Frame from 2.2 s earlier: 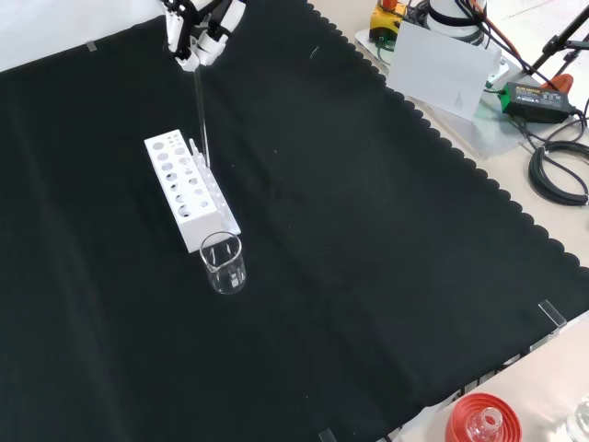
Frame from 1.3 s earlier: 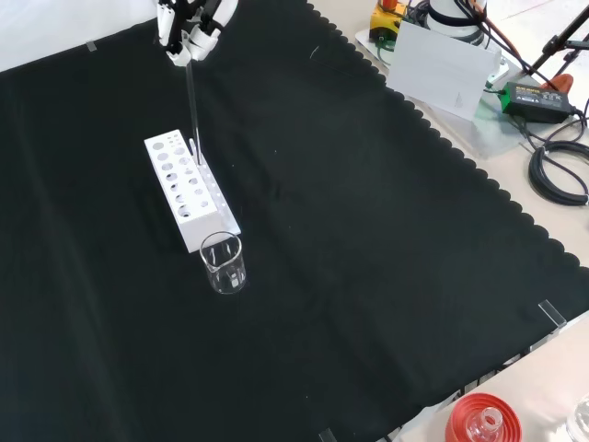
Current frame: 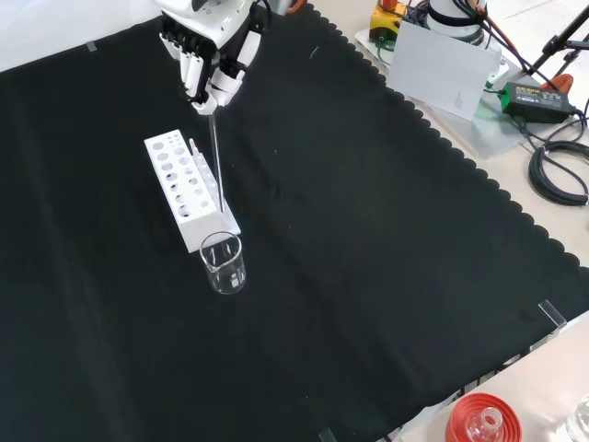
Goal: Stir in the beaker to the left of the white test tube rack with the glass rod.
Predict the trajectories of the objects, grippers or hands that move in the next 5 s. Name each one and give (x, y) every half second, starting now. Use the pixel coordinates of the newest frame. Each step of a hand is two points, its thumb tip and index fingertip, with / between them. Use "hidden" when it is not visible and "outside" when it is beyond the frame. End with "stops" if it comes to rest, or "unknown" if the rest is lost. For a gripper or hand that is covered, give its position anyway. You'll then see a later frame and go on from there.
glass rod: (216, 158) (218, 171) (224, 191) (217, 198) (210, 208) (211, 221) (214, 227) (215, 235) (204, 237) (203, 230) (212, 221)
five-fingered robot hand: (214, 102)/(206, 110) (217, 116)/(209, 123) (221, 137)/(213, 146) (213, 146)/(204, 154) (202, 161)/(193, 168) (202, 177)/(193, 183) (207, 184)/(198, 191) (207, 192)/(198, 199) (196, 195)/(187, 202) (193, 187)/(184, 193) (202, 176)/(193, 182)

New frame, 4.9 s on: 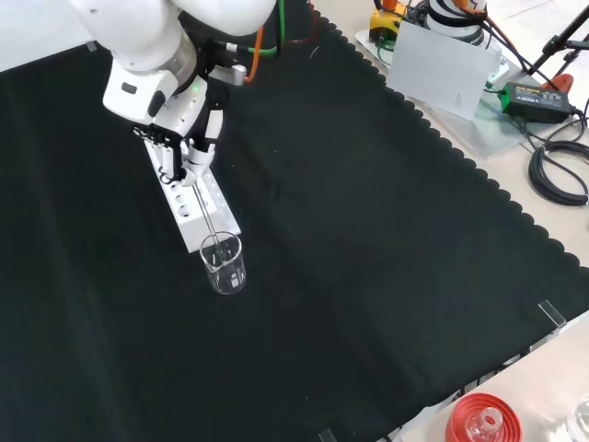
glass rod: (208, 220) (226, 223) (225, 240) (213, 247) (205, 243) (216, 238) (228, 233) (230, 237) (221, 242) stops
five-fingered robot hand: (197, 175)/(188, 181) (222, 179)/(213, 185) (221, 199)/(213, 205) (205, 208)/(196, 215) (197, 203)/(188, 210) (212, 197)/(204, 203) (227, 190)/(219, 197) (230, 195)/(222, 201) (218, 201)/(210, 207) (215, 200)/(207, 206) (219, 196)/(211, 203)

